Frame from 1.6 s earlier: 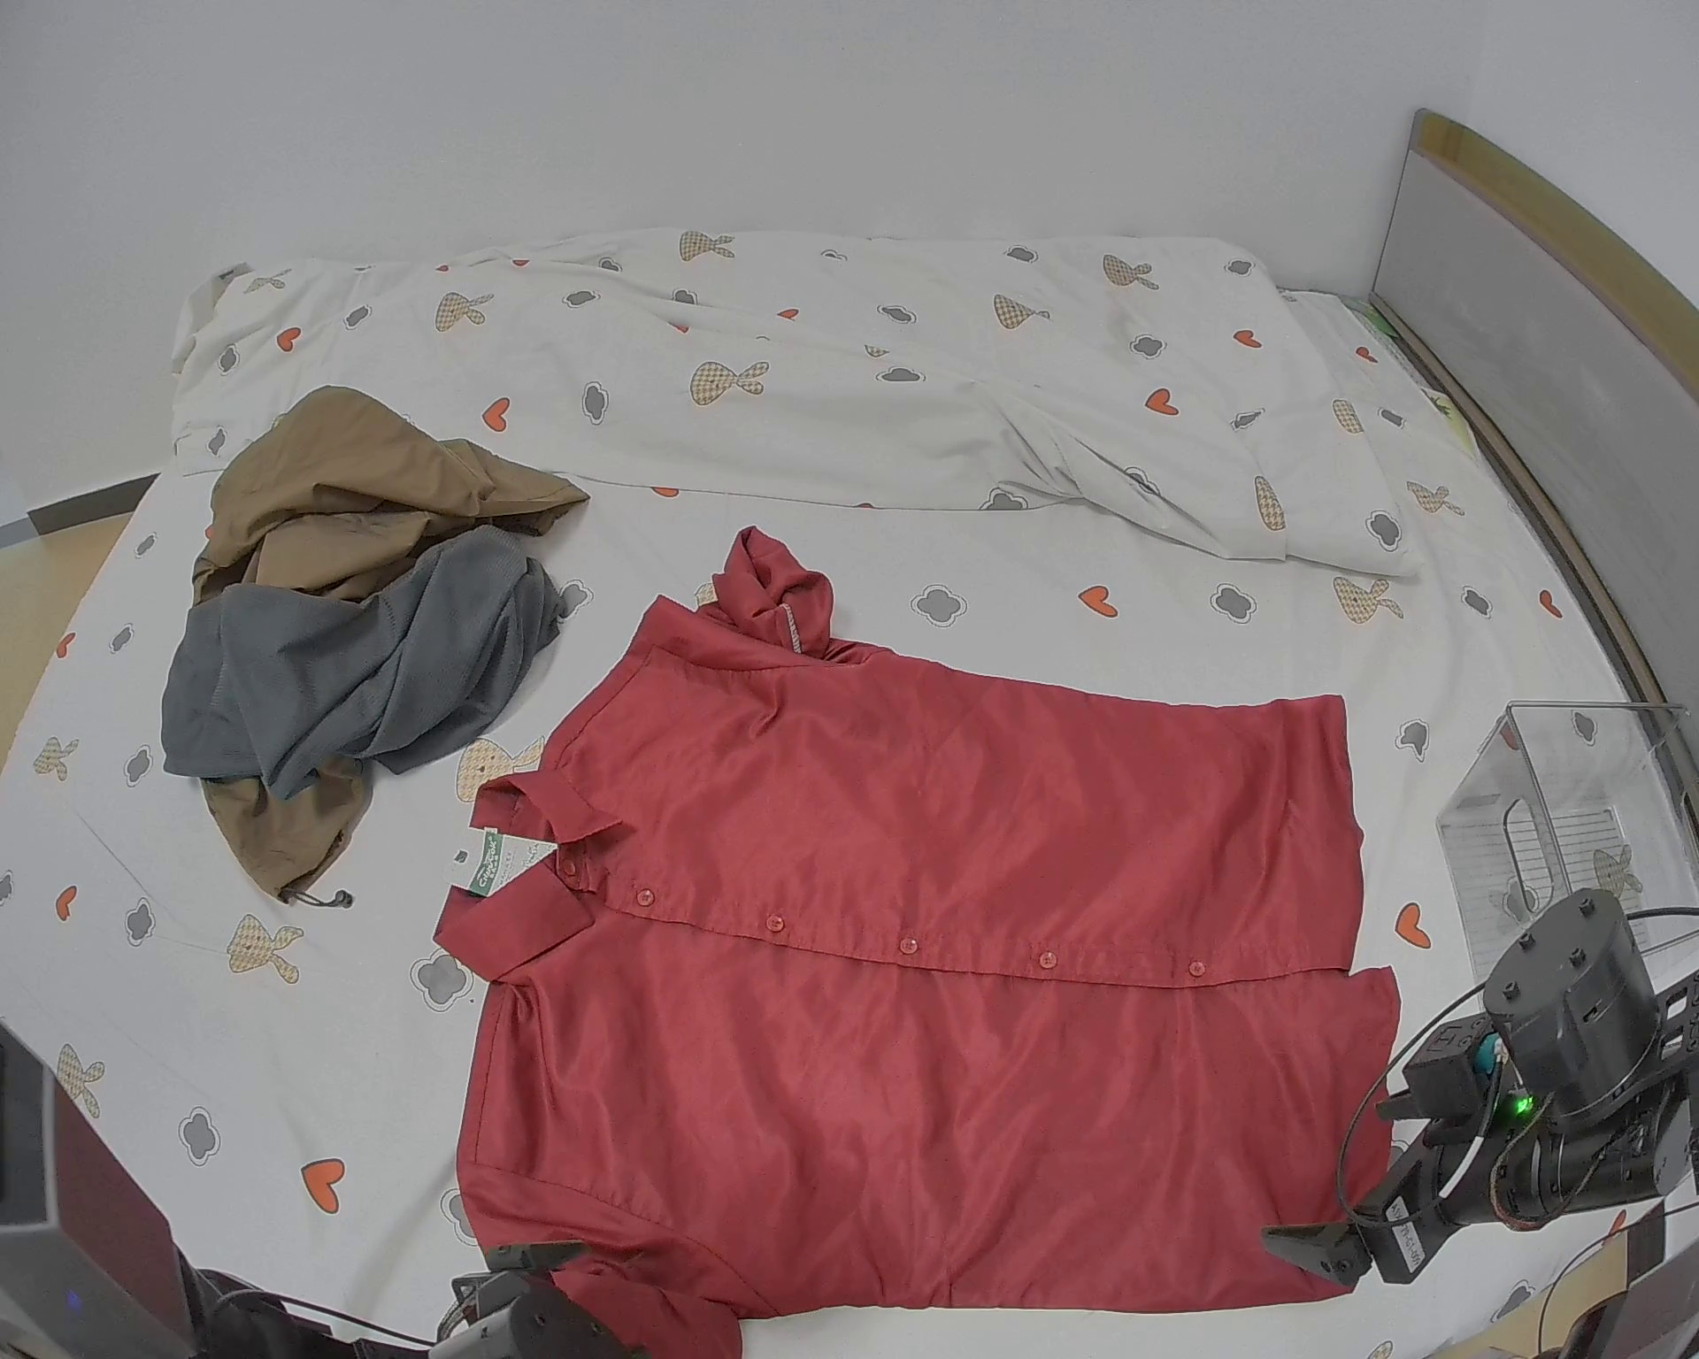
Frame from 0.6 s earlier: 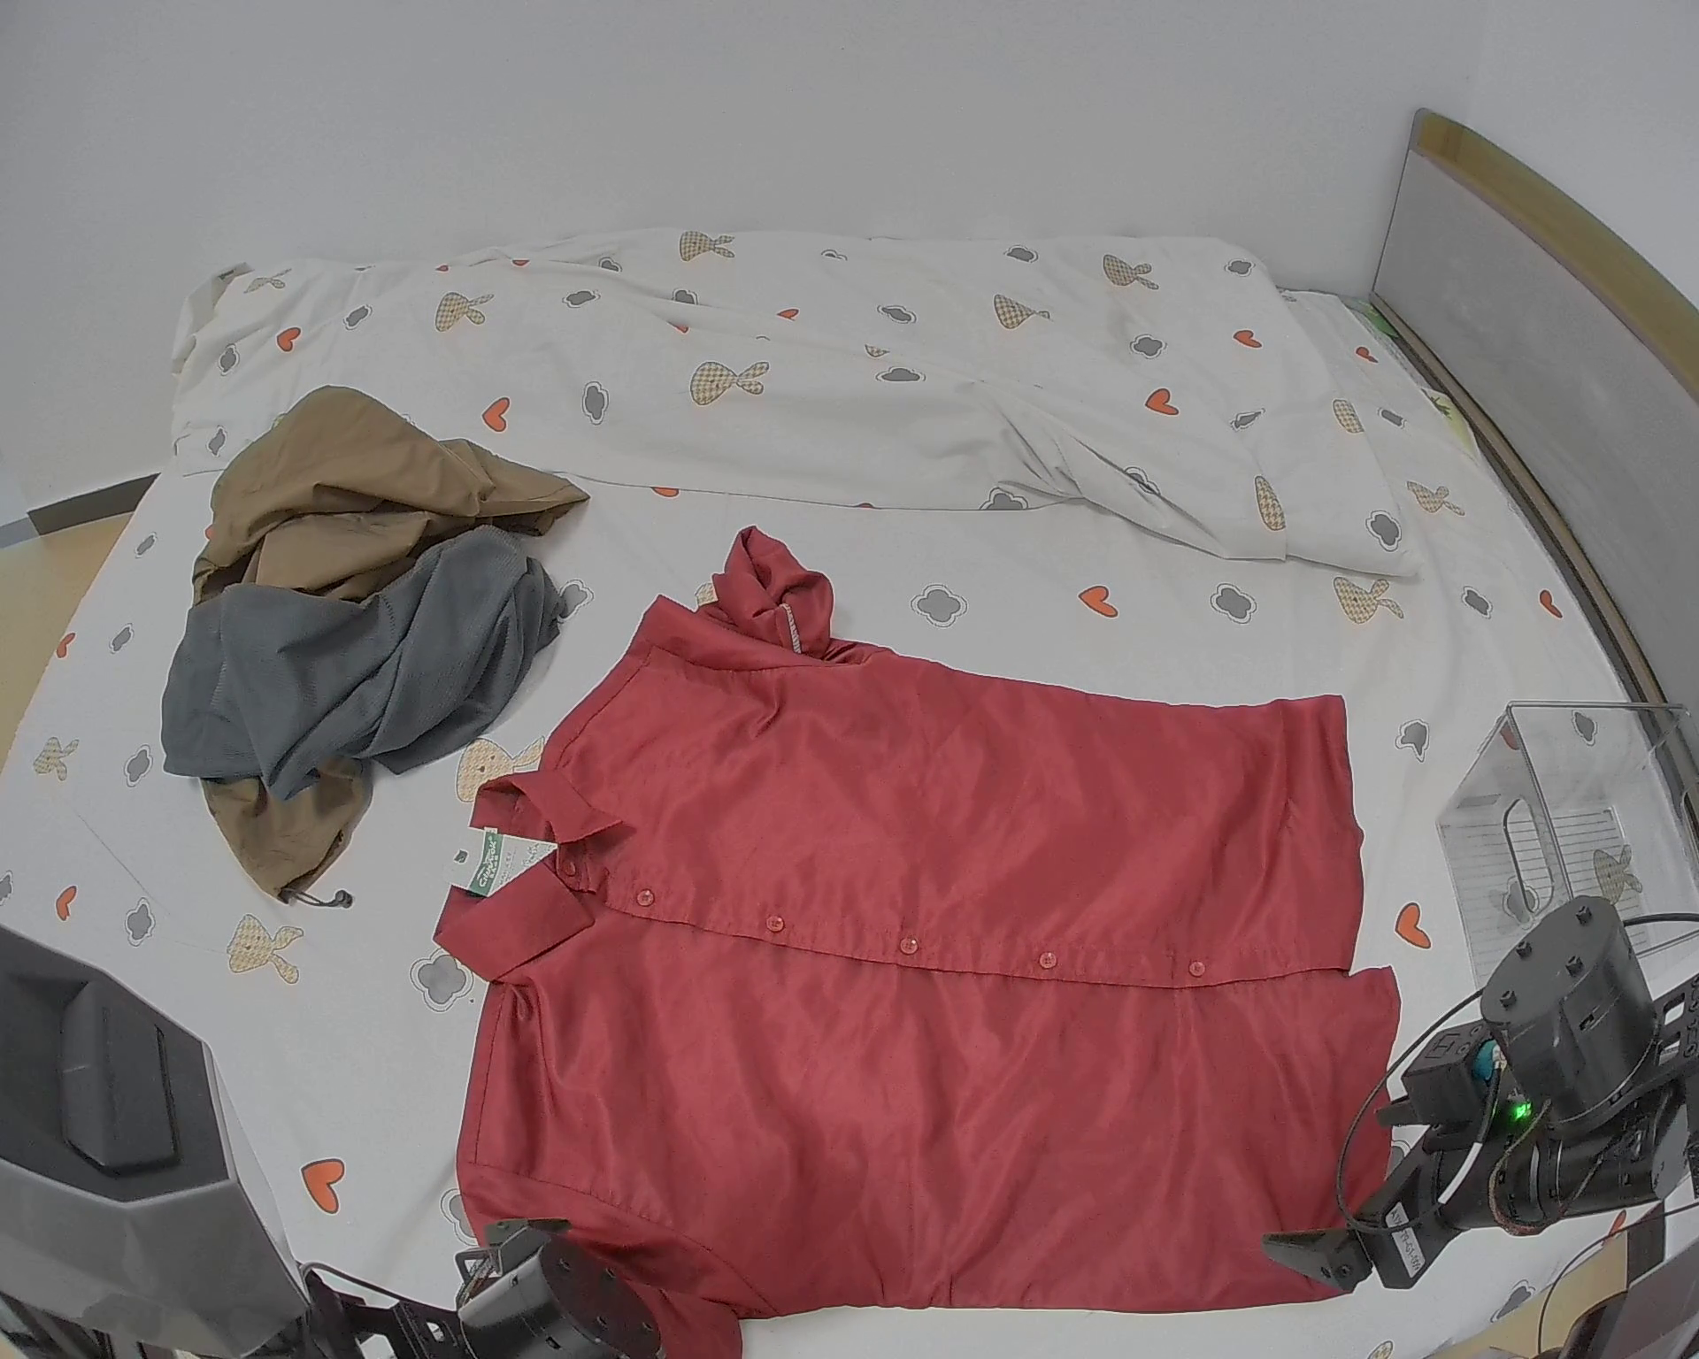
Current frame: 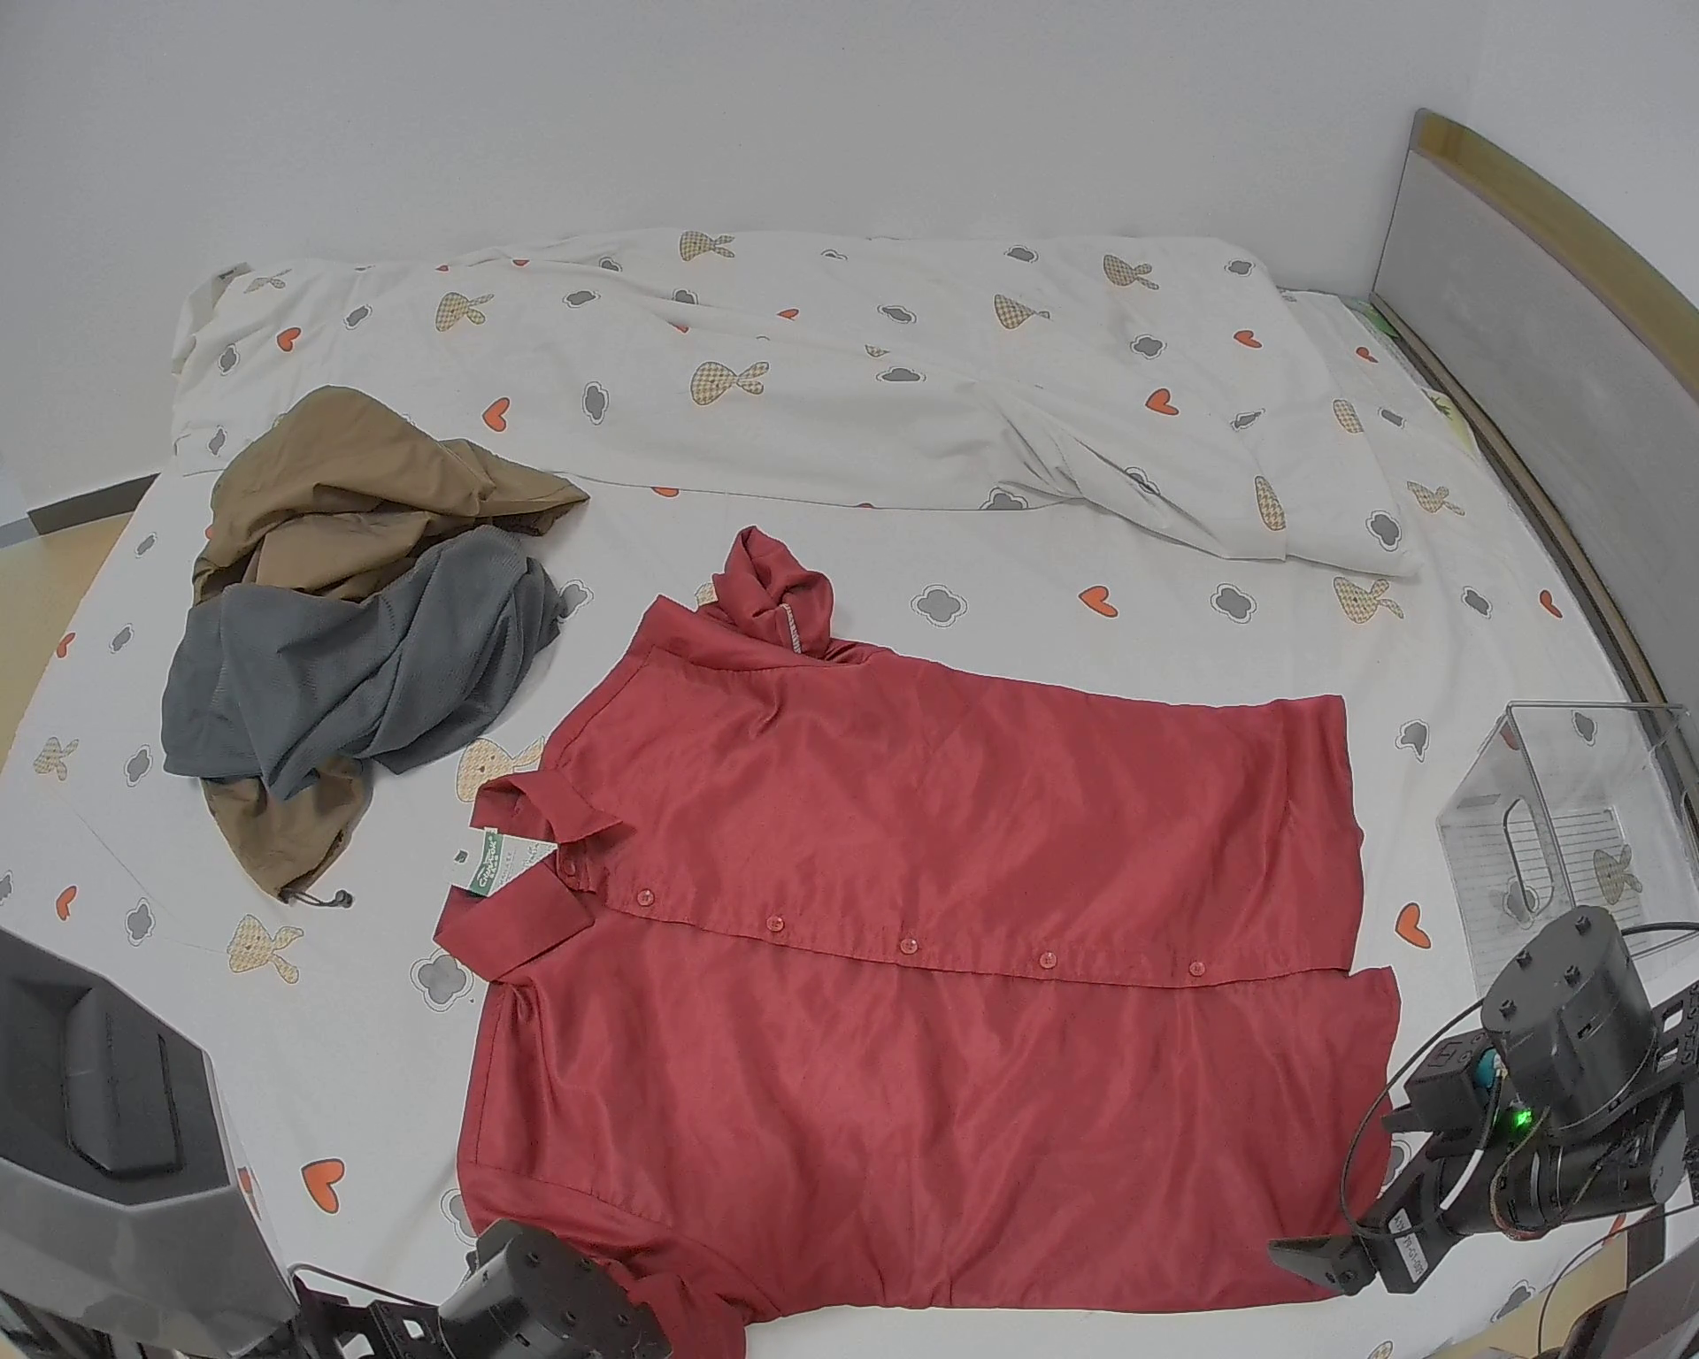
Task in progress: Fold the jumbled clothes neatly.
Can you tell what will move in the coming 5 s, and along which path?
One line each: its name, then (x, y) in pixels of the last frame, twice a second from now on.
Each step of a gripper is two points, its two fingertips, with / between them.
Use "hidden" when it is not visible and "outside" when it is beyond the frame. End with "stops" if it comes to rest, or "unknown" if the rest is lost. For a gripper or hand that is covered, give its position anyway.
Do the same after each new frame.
red button-up shirt: (929, 979) (929, 979) (929, 978) (929, 977) (929, 977) (929, 977) (929, 977) (928, 975) (925, 960) (926, 926) (924, 908)
robot's left gripper: (626, 1285)/(630, 1292) (604, 1267)/(608, 1274) (591, 1246)/(595, 1253) (584, 1211)/(588, 1218) (582, 1207)/(587, 1214) (577, 1198)/(581, 1205) (573, 1200)/(578, 1207) (572, 1197)/(576, 1205) (564, 1159)/(569, 1166) (523, 1021)/(529, 1028) (557, 933)/(563, 939)
robot's right gripper: (1273, 1236)/(1390, 1116) (1274, 1286)/(1388, 1160) (1179, 1332)/(1298, 1222) outside/(1309, 1256) (1236, 1335)/(1345, 1235) (1260, 1322)/(1370, 1228) (1273, 1297)/(1330, 1252) (1289, 1279)/(1296, 1274) (1303, 1234)/(1309, 1228) (1322, 1188)/(1328, 1183) (1314, 1099)/(1321, 1094)

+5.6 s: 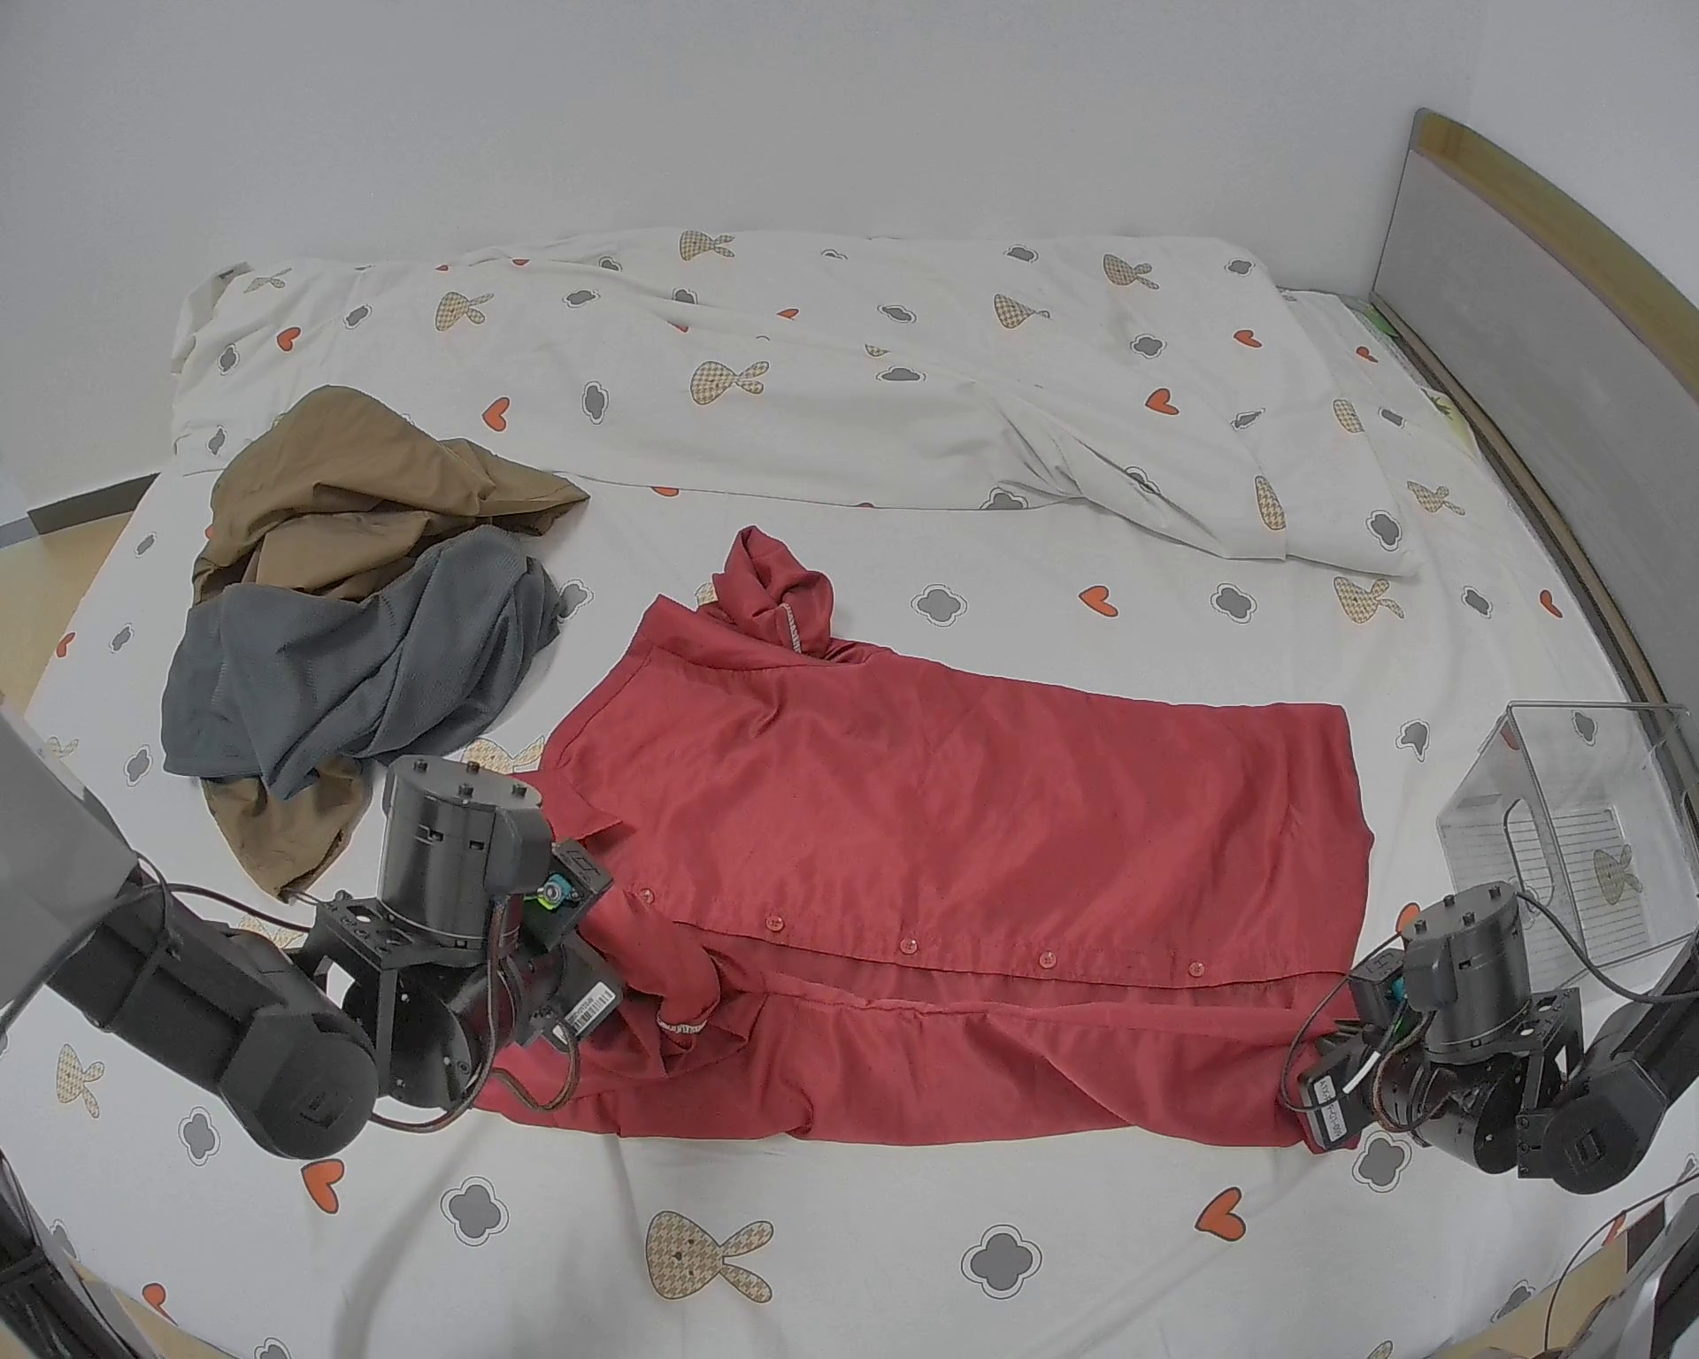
robot's left gripper: (574, 893)/(580, 899) (547, 816)/(656, 913) (442, 742)/(576, 815) (459, 865)/(594, 899) (492, 867)/(557, 833) (540, 923)/(639, 917) (575, 919)/(675, 917) (628, 918)/(640, 918) (633, 837)/(638, 837) (638, 818)/(643, 818) (638, 823)/(643, 823)
robot's right gripper: (1322, 1025)/(1329, 1021) (1265, 1037)/(1366, 979) (1283, 1019)/(1403, 956) (1267, 1000)/(1374, 960) (1349, 882)/(1404, 895) (1390, 853)/(1429, 878) (1384, 867)/(1425, 891) (1380, 871)/(1422, 895) (1351, 894)/(1404, 918) (1325, 979)/(1416, 965) (1293, 1062)/(1379, 1048)

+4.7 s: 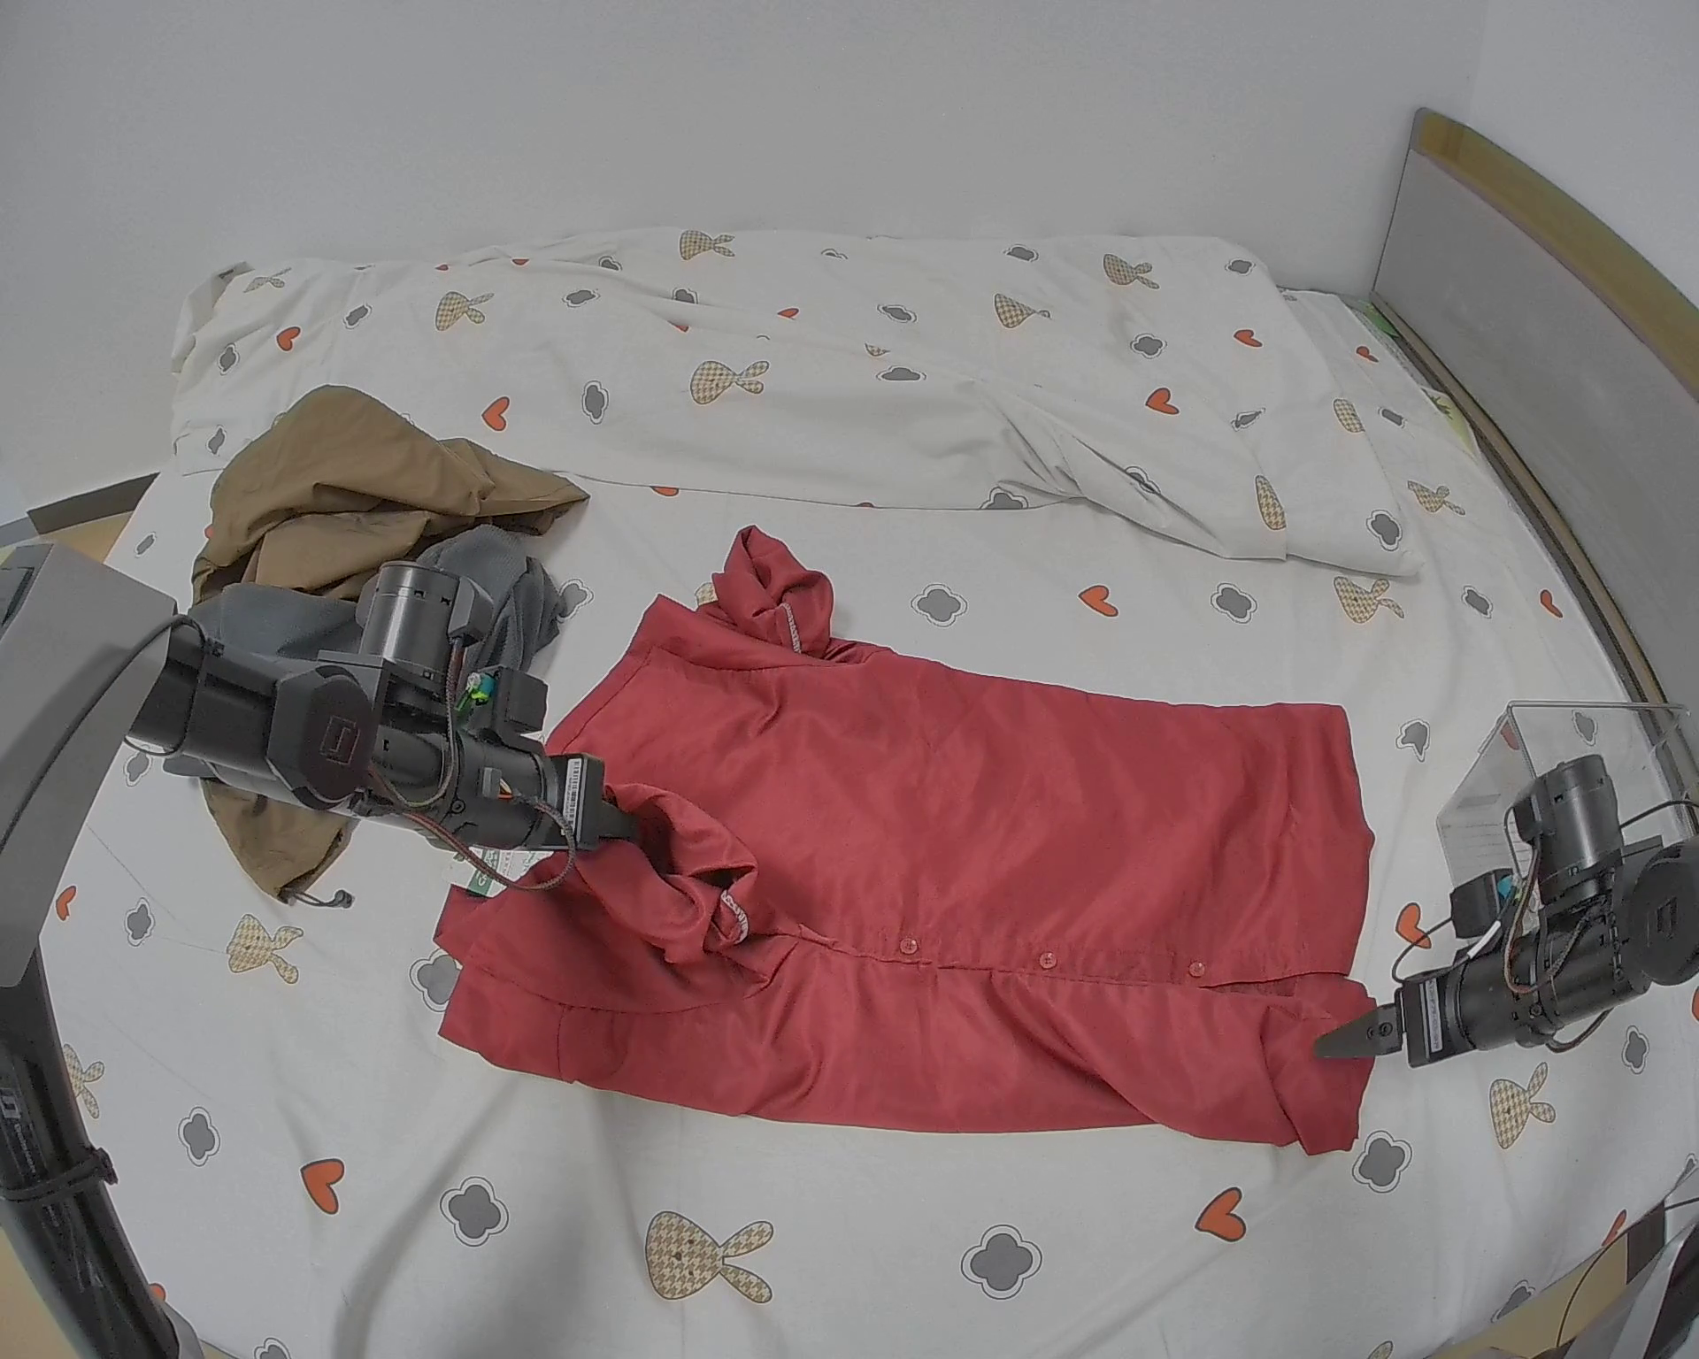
robot's left gripper: (638, 821)/(643, 821) (638, 824)/(643, 824) (638, 827)/(644, 827) (619, 804)/(624, 804) (616, 805)/(621, 805) (631, 815)/(637, 815) (601, 806)/(694, 803) (648, 749)/(754, 750) (709, 759)/(809, 768) (681, 864)/(786, 881) (662, 952)/(769, 987)
robot's right gripper: (1318, 1037)/(1410, 1017) (1286, 1054)/(1351, 1043) (1338, 1022)/(1343, 1021) (1355, 960)/(1360, 959) (1356, 977)/(1362, 976) (1325, 967)/(1407, 955) (1330, 942)/(1415, 912) (1321, 940)/(1406, 905) (1314, 958)/(1398, 921) stops

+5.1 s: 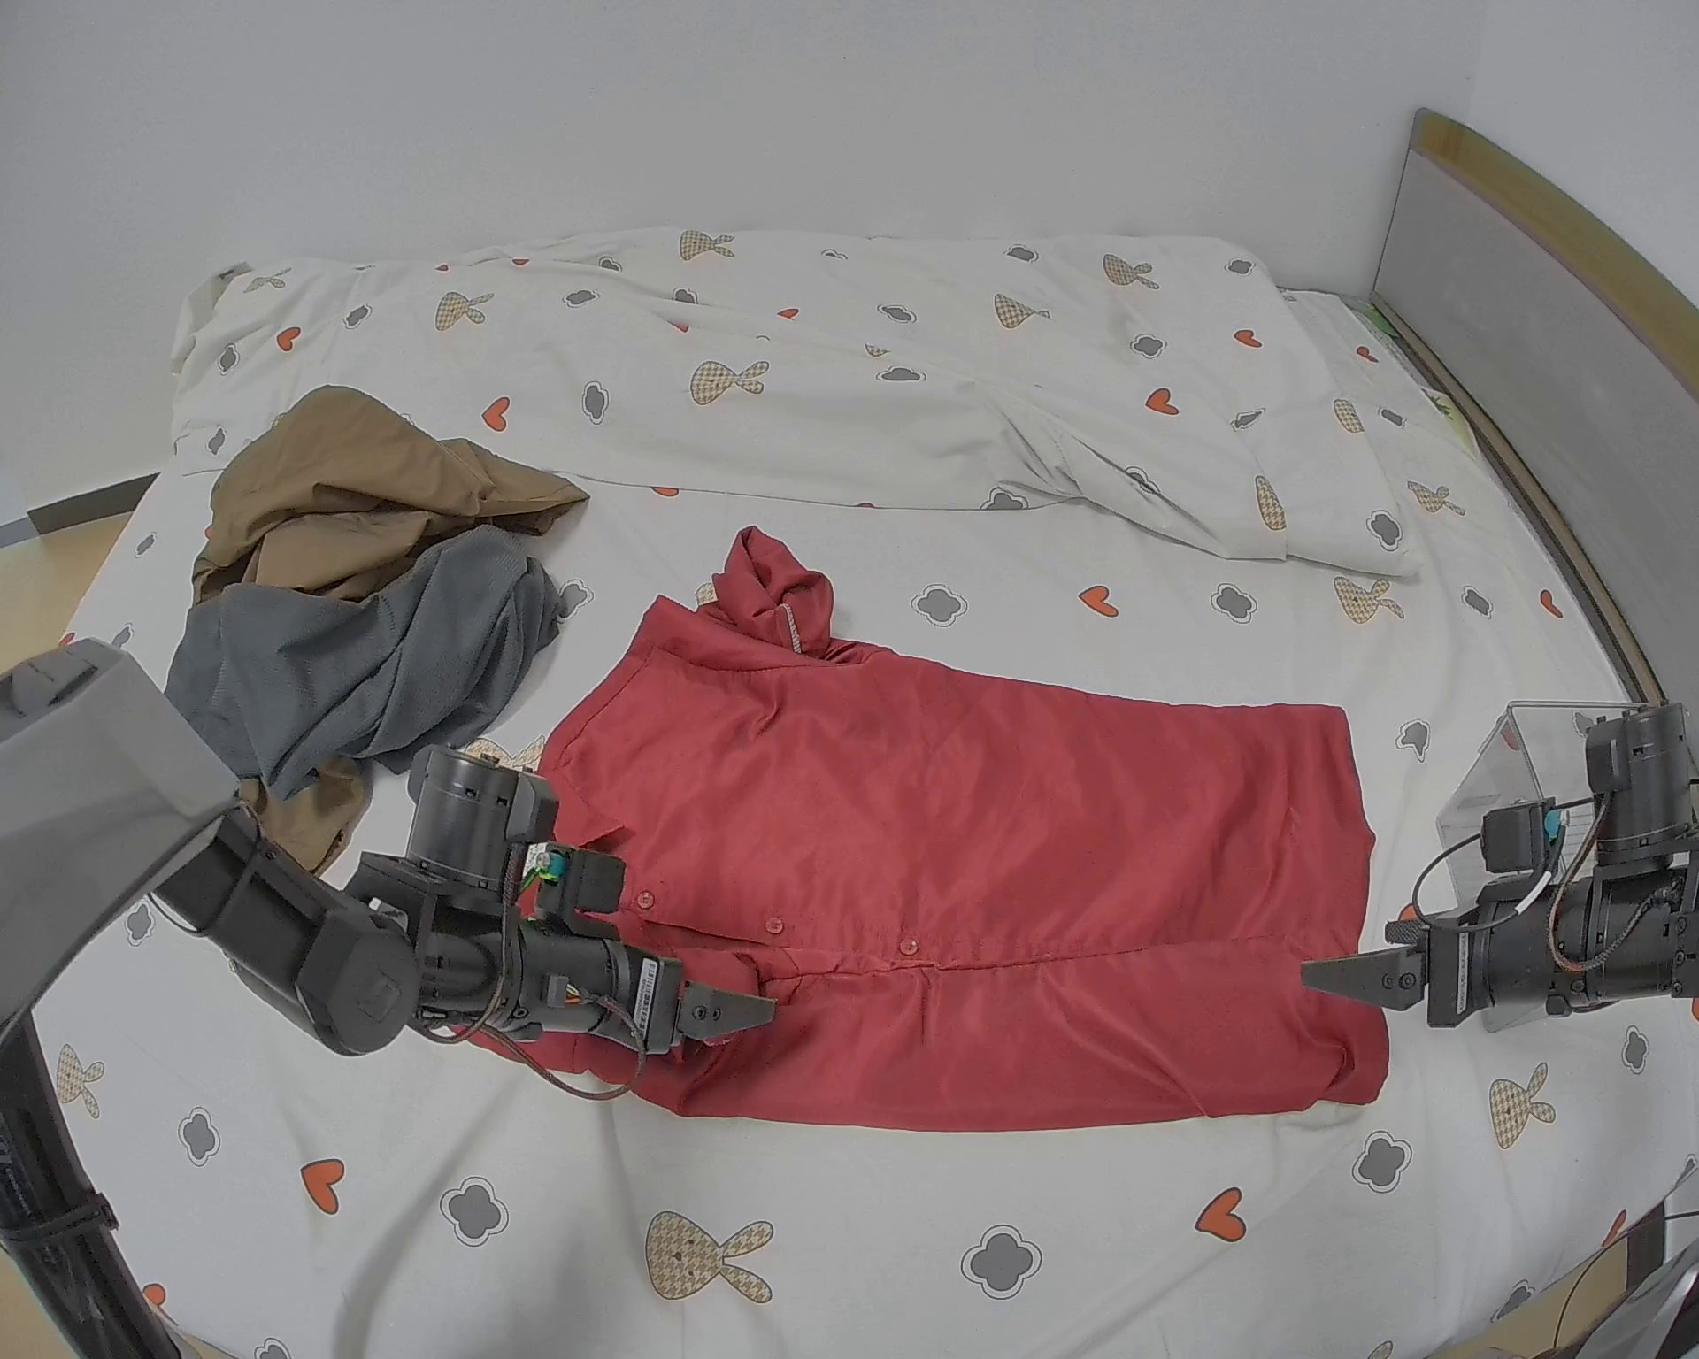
robot's left gripper: (666, 960)/(773, 997) (677, 971)/(783, 1001) (679, 912)/(793, 944) (720, 973)/(832, 1008) (724, 1004)/(833, 1032) (612, 903)/(723, 912) (486, 951)/(584, 951) (491, 968)/(587, 967) (470, 957)/(566, 958) (455, 970)/(549, 971) (501, 989)/(570, 992)
robot's right gripper: (1308, 961)/(1392, 925) (1301, 972)/(1386, 932) (1304, 972)/(1389, 930) (1304, 971)/(1389, 929) (1313, 1001)/(1398, 961) (1327, 1054)/(1413, 1031) (1316, 1056)/(1401, 1040) (1361, 1038)/(1366, 1037) (1371, 1030)/(1376, 1029) stops

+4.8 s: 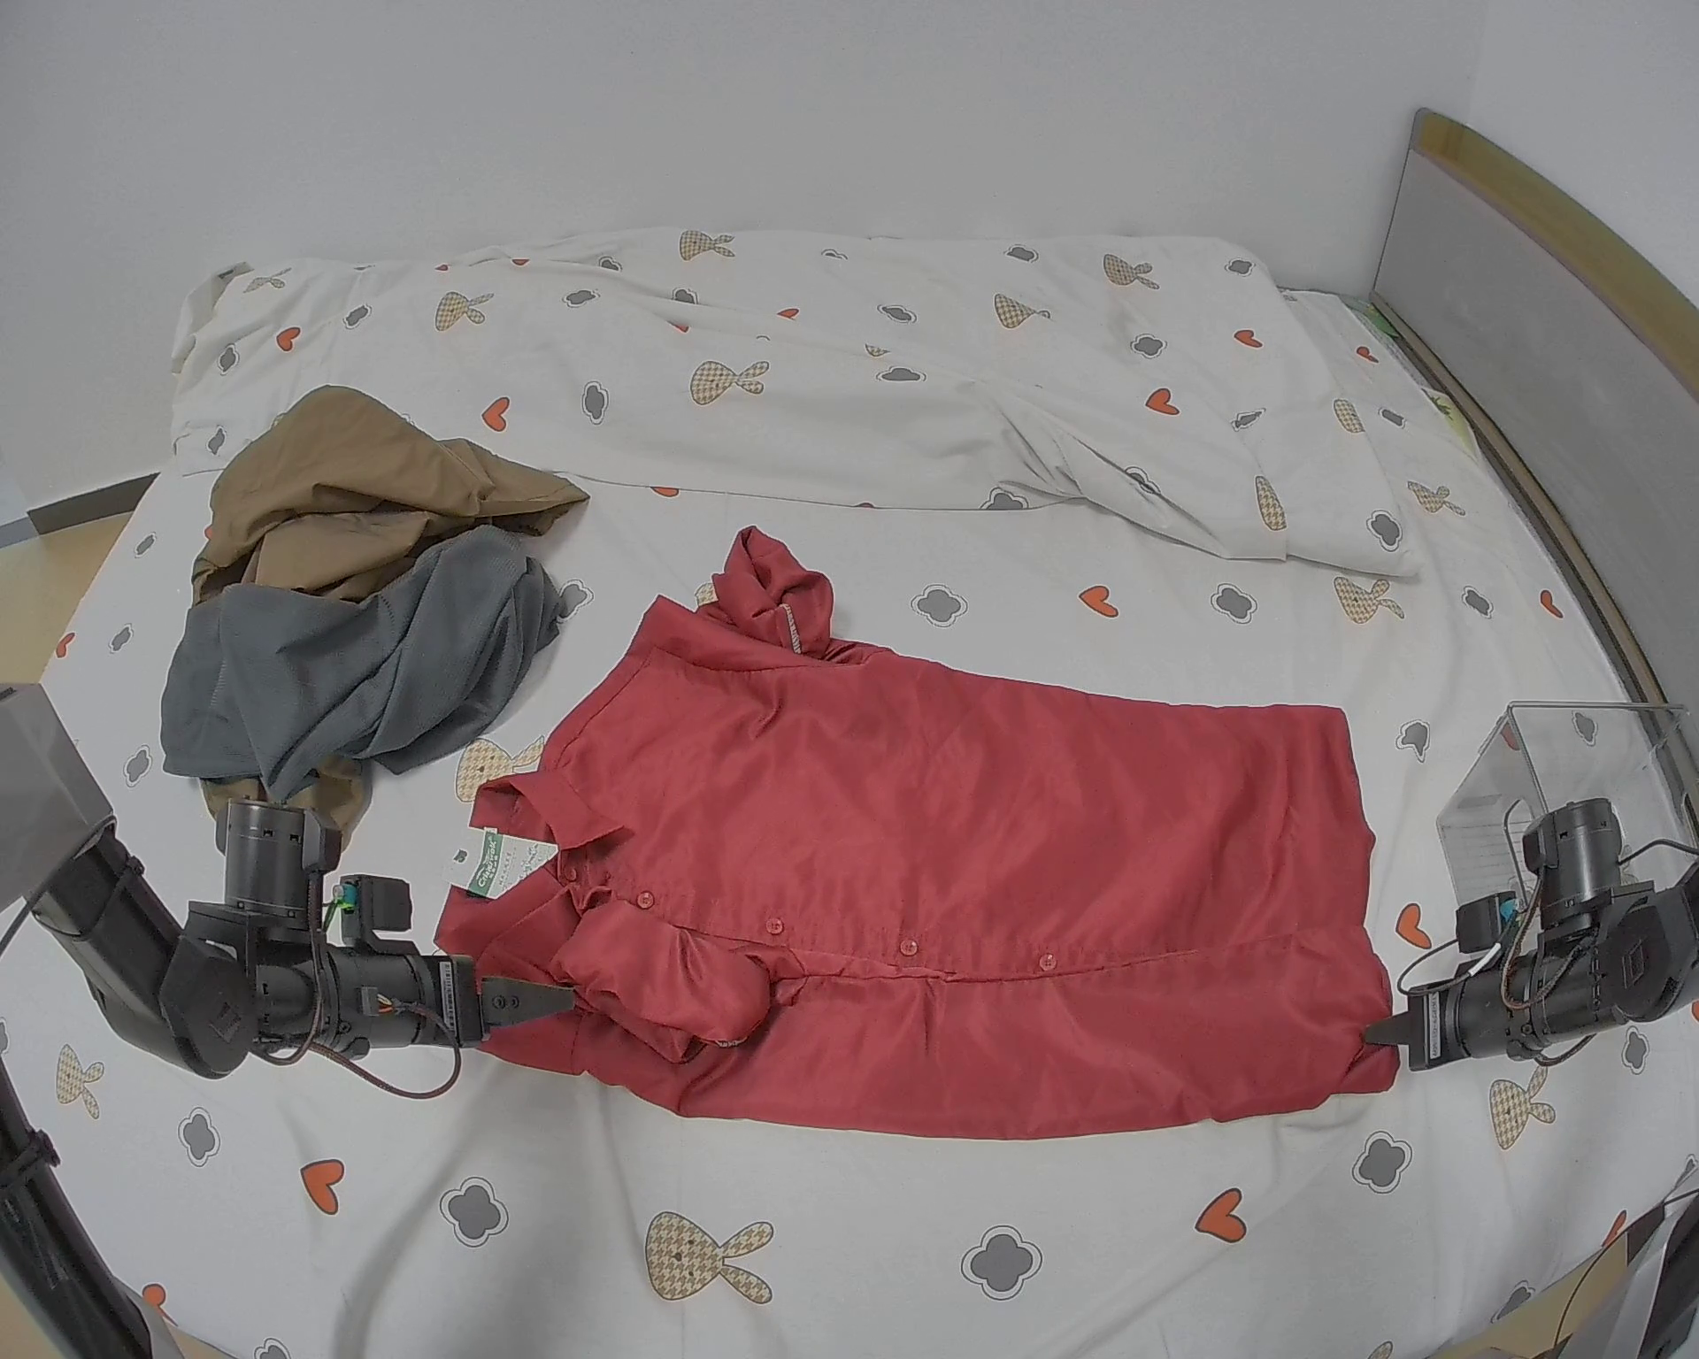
robot's left gripper: (482, 985)/(574, 988) (523, 994)/(527, 994) (476, 939)/(481, 939) (477, 953)/(483, 952) (430, 929)/(521, 923) (544, 792)/(647, 797) (689, 871)/(793, 891) (673, 963)/(775, 989) (667, 932)/(771, 956) (615, 854)/(728, 855) (500, 723)/(607, 660)
robot's right gripper: (1372, 1023)/(1376, 1022) (1378, 1026)/(1383, 1025) (1394, 1014)/(1398, 1013) (1387, 1022)/(1392, 1022) (1361, 1010)/(1444, 998) (1378, 933)/(1460, 935) (1376, 928)/(1458, 927) (1350, 896)/(1433, 899) (1334, 894)/(1418, 898) (1333, 802)/(1415, 821) (1290, 741)/(1373, 762)

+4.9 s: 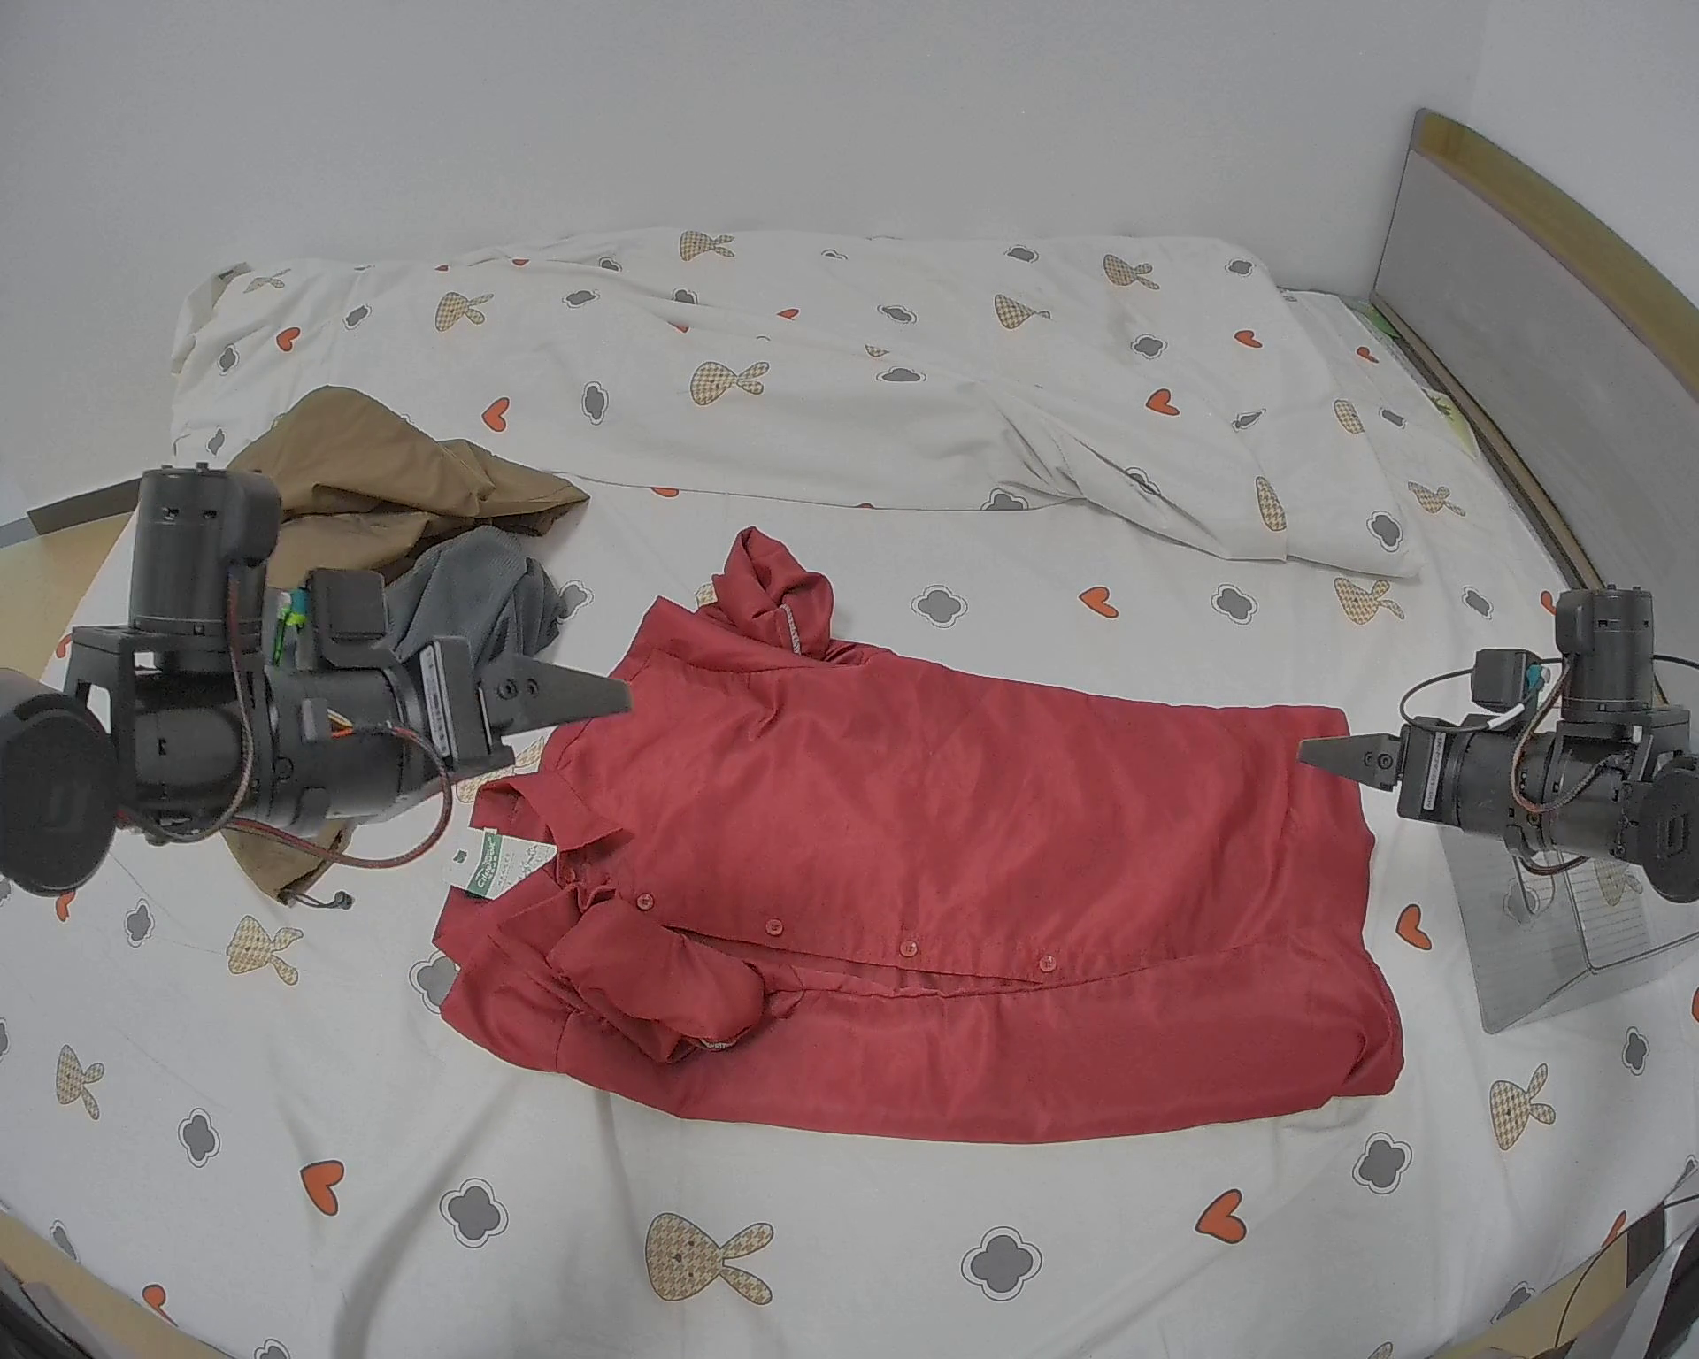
robot's left gripper: (521, 747)/(630, 690) (463, 693)/(566, 623) (460, 693)/(562, 624) (466, 702)/(569, 635) (474, 714)/(578, 649) (484, 722)/(590, 658) (485, 724)/(590, 661) (484, 730)/(590, 668) (485, 739)/(593, 687) (507, 791)/(626, 812) (507, 939)/(628, 1061)
robot's right gripper: (1305, 740)/(1387, 760) (1248, 726)/(1329, 751) (1289, 752)/(1361, 785) (1335, 763)/(1402, 801) (1383, 761)/(1447, 802) (1374, 765)/(1439, 806) (1305, 714)/(1372, 755) (1301, 699)/(1371, 738) (1291, 690)/(1361, 729) (1295, 680)/(1371, 712) (1210, 965)/(1318, 884)

